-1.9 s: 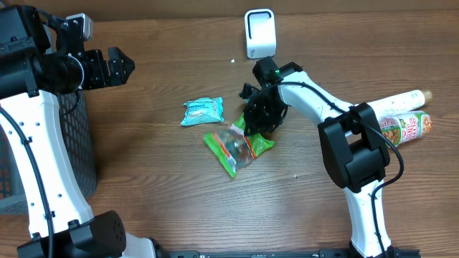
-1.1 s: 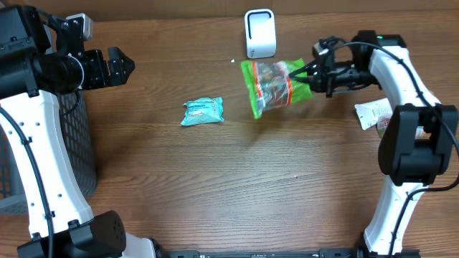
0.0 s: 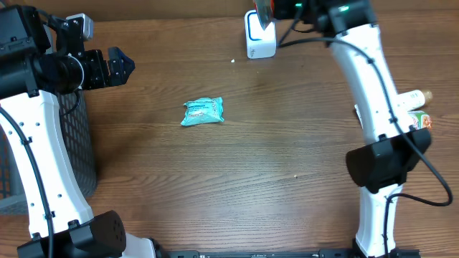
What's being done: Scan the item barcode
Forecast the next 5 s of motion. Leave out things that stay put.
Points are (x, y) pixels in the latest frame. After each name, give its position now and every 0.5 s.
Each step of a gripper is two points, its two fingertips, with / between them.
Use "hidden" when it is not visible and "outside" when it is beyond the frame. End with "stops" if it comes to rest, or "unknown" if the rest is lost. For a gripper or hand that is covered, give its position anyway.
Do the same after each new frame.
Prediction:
green snack bag: (267, 4) hidden (271, 4) (271, 4) (271, 4) (265, 9) (265, 10) (263, 18) (282, 10) (371, 20) (381, 53)
robot's right gripper: outside outside (264, 1)/(264, 1) outside outside (259, 4)/(259, 4) (258, 3)/(259, 3) (258, 6)/(258, 6) outside (396, 17)/(396, 17) (399, 63)/(406, 68)

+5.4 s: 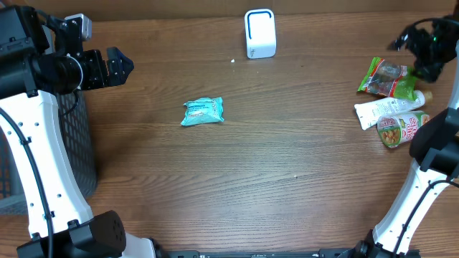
teal packet: (203, 111) (203, 111) (203, 111) (203, 111) (197, 114) (195, 115) (192, 115) (188, 115) (203, 109) (241, 98) (264, 92)
robot's right gripper: (387, 48)/(411, 71) (292, 39)/(316, 52) (217, 93)/(242, 92) (213, 104)/(230, 104) (214, 111)/(214, 111) (232, 106)/(232, 106) (213, 113)/(227, 117) (190, 114)/(205, 117) (204, 114)/(205, 114) (257, 93)/(257, 93) (275, 85)/(275, 85)

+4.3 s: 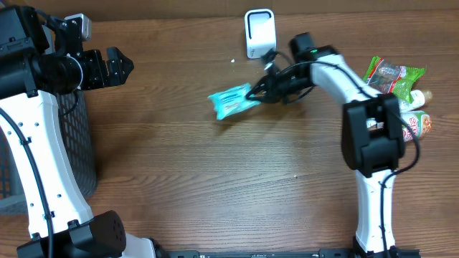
teal packet: (234, 100) (256, 94) (275, 83) (282, 98) (278, 106) (274, 110) (274, 110) (271, 110) (264, 109) (276, 75) (274, 41)
robot's right gripper: (245, 100)/(245, 100) (266, 81)/(266, 81) (283, 88)/(283, 88) (284, 102)/(284, 102) (227, 147)/(249, 125) (269, 86)/(294, 76) (289, 94)/(306, 89) (282, 104)/(285, 102) (274, 102)/(274, 103) (292, 64)/(292, 64) (288, 37)/(288, 37)

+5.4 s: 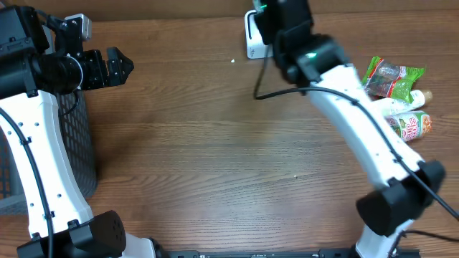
teal packet: (270, 7) (273, 8) (270, 6) (276, 5) (271, 11) (270, 17) (269, 23) (268, 24) (267, 26) (266, 25) (262, 16)
robot's right gripper: (282, 3)/(282, 3) (269, 10)/(269, 10) (275, 5)/(275, 5) (272, 6)/(272, 6) (273, 10)/(273, 9) (268, 22)/(268, 21) (270, 25)/(270, 25) (268, 26)/(268, 26) (269, 30)/(269, 30) (263, 32)/(263, 32) (263, 12)/(263, 12)

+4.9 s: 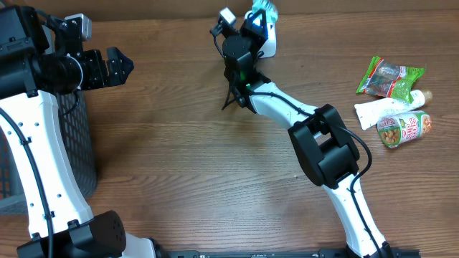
teal packet: (264, 11) (256, 34) (334, 50) (381, 69) (384, 92) (387, 116) (389, 125) stops
instant noodle cup: (404, 128) (404, 128) (404, 128) (405, 130) (407, 136) (409, 141) stops
robot's right gripper: (264, 13)/(264, 13) (254, 37)/(254, 37) (287, 37)/(287, 37) (414, 89)/(414, 90) (396, 53)/(423, 74) (404, 72)/(433, 93) (414, 113)/outside (375, 113)/(424, 110) (341, 143)/(380, 141) stops

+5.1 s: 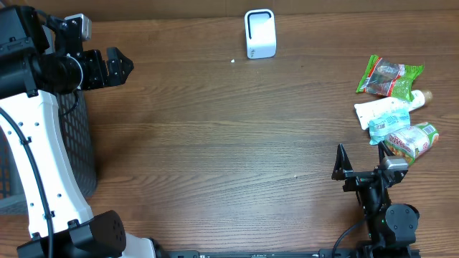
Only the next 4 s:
robot's left gripper: (92, 73)/(130, 65) (98, 75)/(137, 69) (125, 87)/(167, 92) (132, 125)/(173, 130) (131, 146)/(171, 148) (134, 151)/(173, 152) stops

